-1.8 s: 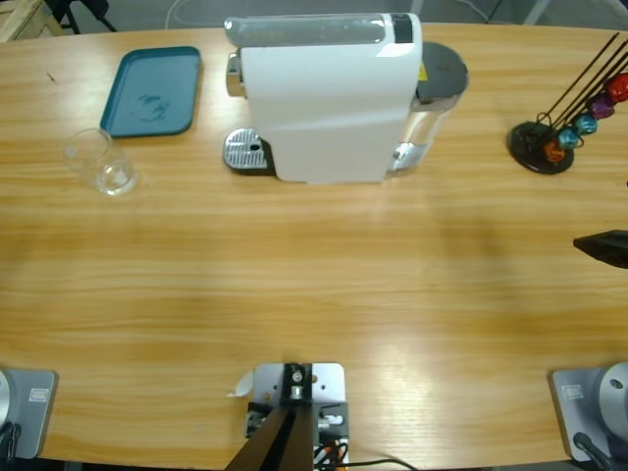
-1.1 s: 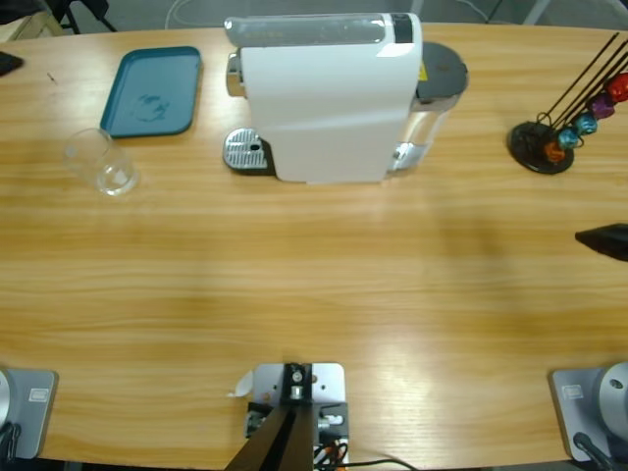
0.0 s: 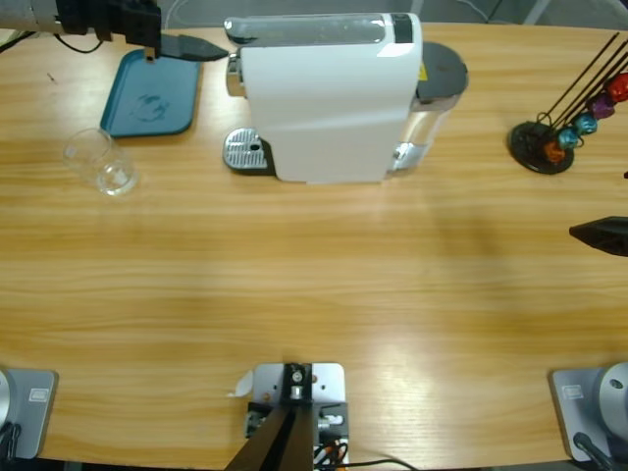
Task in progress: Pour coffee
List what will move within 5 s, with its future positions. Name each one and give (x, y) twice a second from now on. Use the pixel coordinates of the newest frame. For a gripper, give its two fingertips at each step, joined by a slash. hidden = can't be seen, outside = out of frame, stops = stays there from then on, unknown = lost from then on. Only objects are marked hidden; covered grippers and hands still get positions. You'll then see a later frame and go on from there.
silver coffee machine lever: (305, 30) (305, 30) (306, 29) (364, 17) (379, 14) stops
robot's left gripper: (204, 32)/outside (212, 8)/outside (213, 12)/(213, 12) outside (76, 33)/(109, 63) (26, 126)/(66, 179) (25, 122)/(66, 174) (28, 123)/(68, 174) (33, 126)/(73, 175) stops
robot's right gripper: (608, 226)/outside (608, 226)/outside (608, 225)/outside (608, 226)/outside outside (608, 95)/outside (616, 94)/outside (618, 97)/outside (612, 98)/outside (617, 109)/outside (620, 107)/outside

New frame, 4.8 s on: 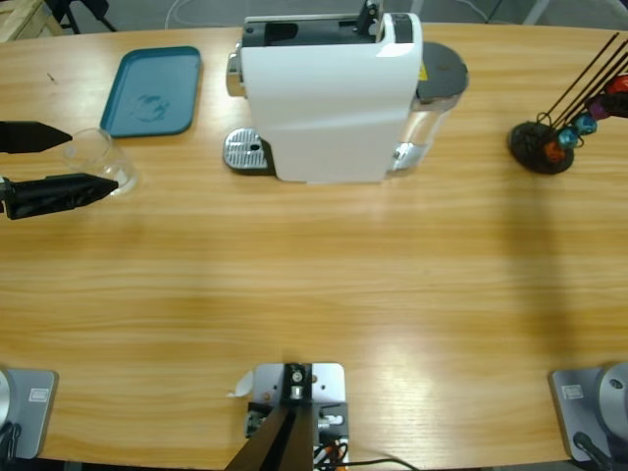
red coffee capsule: (619, 87) (619, 87) (619, 87) (619, 87) (618, 87) (618, 86) (618, 85) hidden hidden (261, 5) (262, 4)
robot's left gripper: (34, 126)/(74, 175) (37, 128)/(77, 176) (40, 129)/(80, 177) (40, 129)/(80, 177) (41, 130)/(81, 178) (41, 130)/(81, 177) (41, 130)/(81, 178) (43, 133)/(82, 180) (45, 143)/(80, 191) outside/(11, 213) outside/(11, 222)
robot's right gripper: (618, 109)/outside outside (619, 106)/outside outside (626, 98)/outside outside outside outside (609, 14)/(609, 14) outside outside

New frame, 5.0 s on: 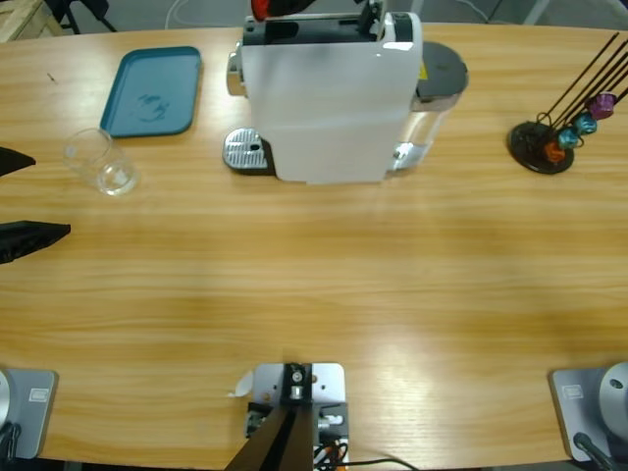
red coffee capsule: (262, 4) (264, 11) (265, 17) (267, 23) hidden hidden hidden hidden hidden hidden hidden
silver coffee machine lever: (379, 14) (379, 14) (379, 14) (379, 14) (379, 14) (379, 14) (373, 13) (364, 12) (343, 18) (319, 26) (305, 30)
robot's left gripper: outside/(11, 222) outside/(23, 229) (1, 170)/(29, 238) (1, 175)/(29, 243) outside/(27, 241) outside outside outside outside outside outside
robot's right gripper: outside outside (298, 6)/(298, 6) (281, 42)/outside (296, 10)/(296, 10) (327, 46)/(327, 46) outside outside (261, 16)/(261, 16) (229, 10)/(305, 52) (196, 29)/outside

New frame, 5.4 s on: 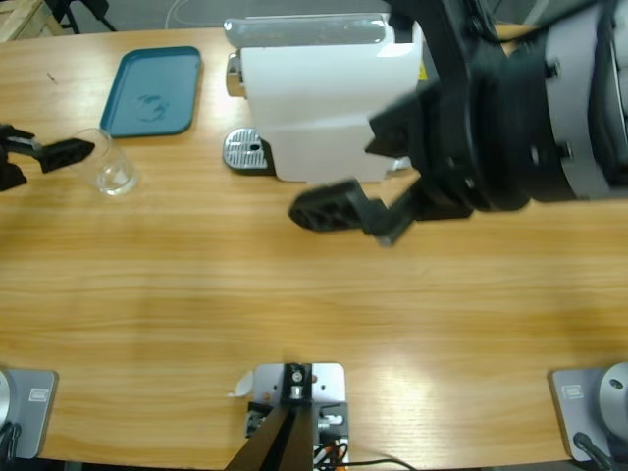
clear drinking glass: (100, 162) (100, 162) (101, 162) (117, 156) (152, 142) (186, 129) (213, 116) (226, 121) (231, 129) stops
robot's left gripper: (11, 130)/(71, 141) (40, 140)/(98, 148) (74, 151)/(106, 155) (108, 136)/(108, 136) (149, 74)/(149, 74) (192, 117)/(192, 117) (216, 100)/(216, 100) (223, 116)/(223, 116) (230, 117)/(230, 118) (224, 95)/(234, 145) (160, 79)/(178, 130)
robot's right gripper: (325, 202)/(397, 144) (342, 231)/(406, 182) (344, 238)/(407, 192) (352, 241)/(414, 193) (428, 264)/(479, 198) (448, 277)/(496, 214) (454, 272)/(503, 209) (447, 266)/(496, 205) (447, 265)/(495, 204) (445, 265)/(495, 204) (474, 229)/(512, 189)

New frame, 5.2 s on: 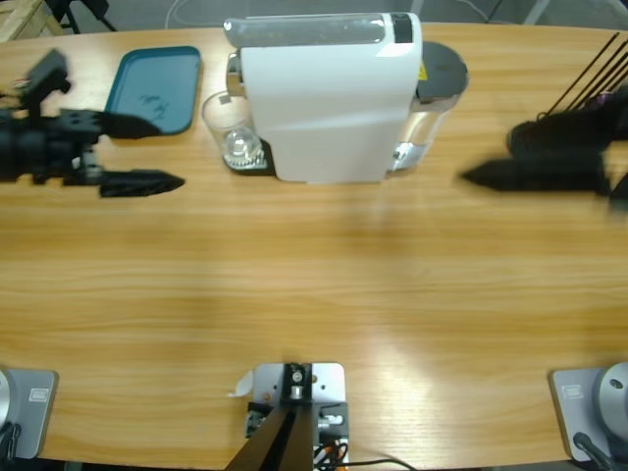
robot's left gripper: (135, 120)/(154, 172) (16, 126)/(66, 165) (42, 118)/(89, 164) (57, 116)/(104, 160) (62, 114)/(109, 157) stops
robot's right gripper: (528, 139)/(528, 139) outside outside outside outside (413, 8)/(429, 7) outside outside outside outside (419, 5)/(419, 5)

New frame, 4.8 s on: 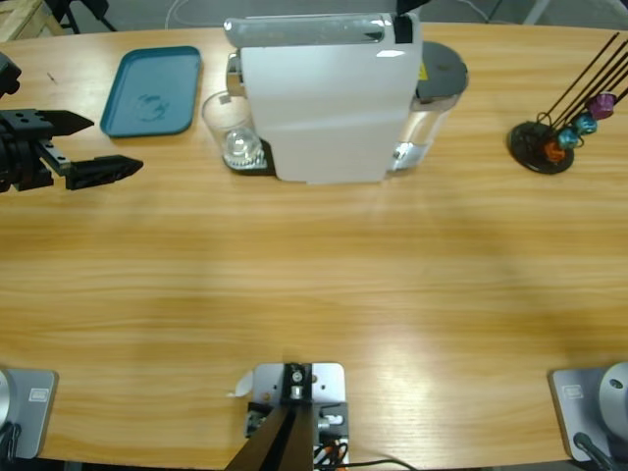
robot's left gripper: (67, 114)/(113, 157) (67, 115)/(114, 158) (68, 118)/(114, 161) (69, 123)/(115, 166) (70, 129)/(114, 173) (78, 140)/(116, 189) (18, 160)/(46, 220) (34, 181)/(54, 244) (41, 149)/(71, 202) (52, 140)/(78, 192) (38, 137)/(73, 186)
robot's right gripper: (418, 3)/(418, 3) (378, 19)/outside outside outside outside (538, 110)/(608, 86) (496, 213)/(542, 157) (501, 208)/(551, 156) (503, 206)/(554, 155) (496, 211)/(546, 160) (492, 213)/(542, 163)

